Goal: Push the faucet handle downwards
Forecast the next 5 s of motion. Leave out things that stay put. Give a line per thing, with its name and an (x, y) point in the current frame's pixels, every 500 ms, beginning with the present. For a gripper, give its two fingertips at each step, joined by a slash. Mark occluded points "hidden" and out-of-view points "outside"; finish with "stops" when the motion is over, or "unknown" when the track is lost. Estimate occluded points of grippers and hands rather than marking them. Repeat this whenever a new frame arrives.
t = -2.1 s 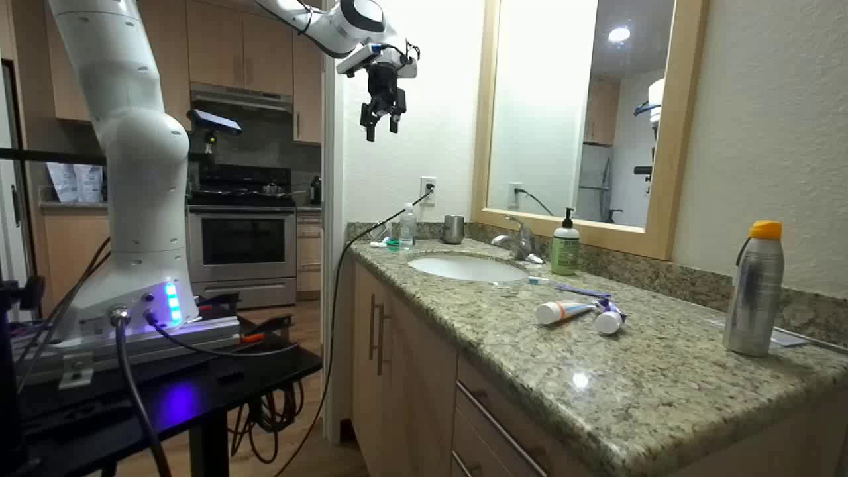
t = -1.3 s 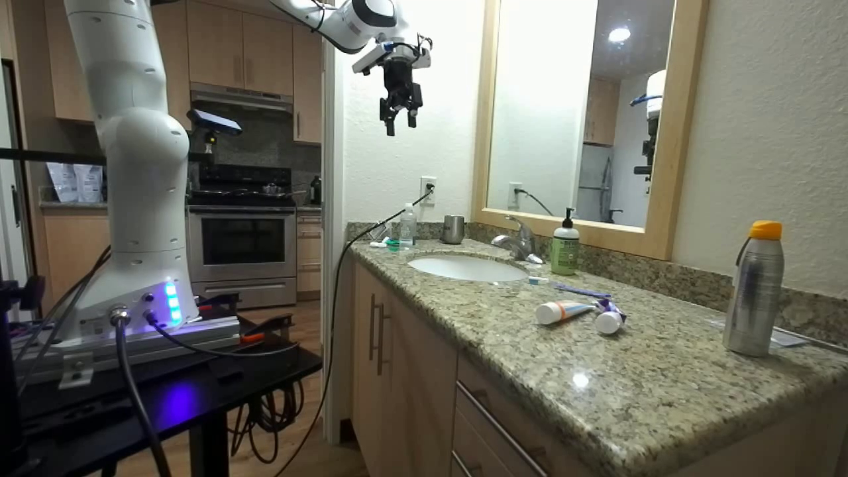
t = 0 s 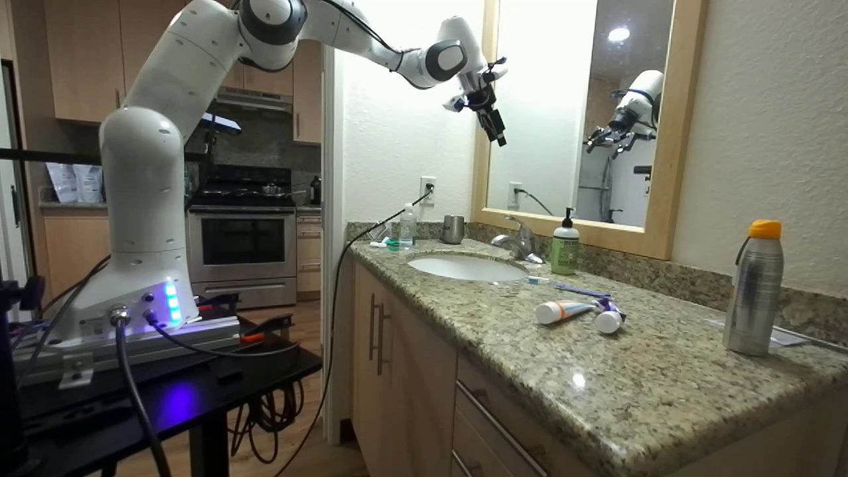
gripper: (504, 145)/(494, 141) (517, 183)/(512, 182) (505, 196)/(502, 197) (507, 207)/(504, 206) (511, 217)/(509, 213) (496, 220)/(499, 221) (500, 210)/(503, 207) (507, 200)/(509, 194) (505, 208)/(507, 203) stops

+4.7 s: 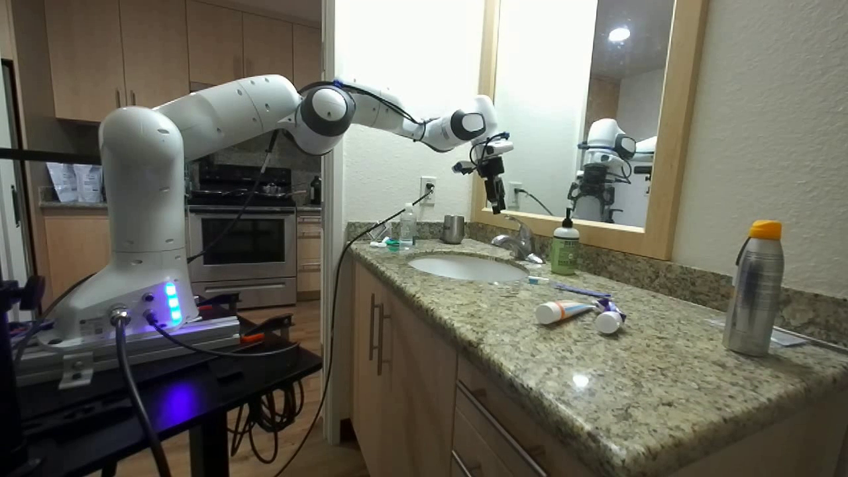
gripper: (498, 214)/(502, 210) (507, 215)/(511, 210) (506, 219)/(510, 214) (499, 225)/(506, 224) (503, 219)/(509, 215) (506, 206)/(512, 202) (494, 223)/(503, 222) (505, 217)/(511, 212) (507, 215)/(513, 210) (516, 204)/(520, 196) (510, 212)/(514, 206)

